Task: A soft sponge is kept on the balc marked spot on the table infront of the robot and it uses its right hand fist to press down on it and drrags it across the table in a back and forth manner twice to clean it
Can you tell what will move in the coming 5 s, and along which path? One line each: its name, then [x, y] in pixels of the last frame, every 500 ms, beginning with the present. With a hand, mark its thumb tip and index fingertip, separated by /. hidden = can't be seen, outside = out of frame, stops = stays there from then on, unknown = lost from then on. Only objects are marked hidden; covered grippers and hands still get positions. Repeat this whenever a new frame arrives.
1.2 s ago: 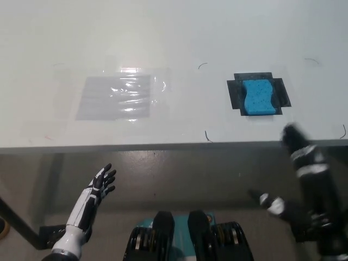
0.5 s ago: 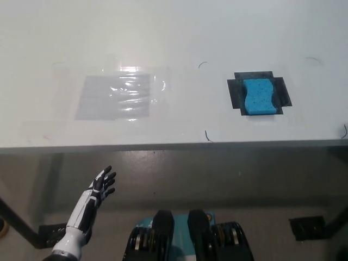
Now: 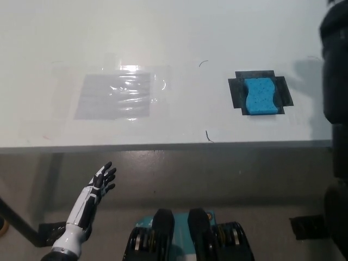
blue sponge: [260, 96] [260, 96] [260, 97] [260, 98] [237, 102] [191, 111] [197, 110] [259, 102] [318, 102] [333, 103] [295, 101]
left hand: [101, 175]/[111, 162] [102, 177]/[112, 165] [105, 187]/[115, 174] [108, 189]/[119, 176] stops
right hand: outside [242, 9]/[266, 8] [232, 51]/[264, 46] [233, 75]/[263, 72] [208, 80]/[238, 76] [158, 94]/[188, 86] [163, 95]/[192, 85] [228, 86]/[257, 78] [289, 82]/[320, 77] [306, 82]/[338, 78] [270, 81]/[300, 77]

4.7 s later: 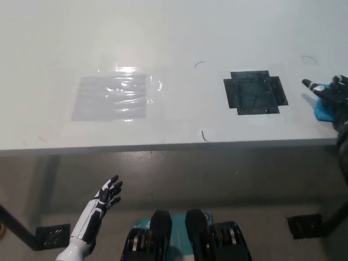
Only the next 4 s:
blue sponge: [330, 103] [272, 100] [254, 100] stops
left hand: [107, 189]/[117, 176] [106, 189]/[117, 176] [106, 189]/[117, 176] [106, 190]/[117, 177] [107, 192]/[117, 179] [107, 192]/[117, 179] [103, 189]/[113, 176] [102, 184]/[113, 171] [102, 182]/[113, 168]
right hand: [303, 81]/[335, 78] [248, 81]/[276, 76] [231, 83]/[257, 75] [225, 55]/[247, 46] [241, 41]/[279, 8] [255, 104]/[298, 54] [240, 213]/[273, 155] [235, 227]/[266, 169] [235, 219]/[266, 164]

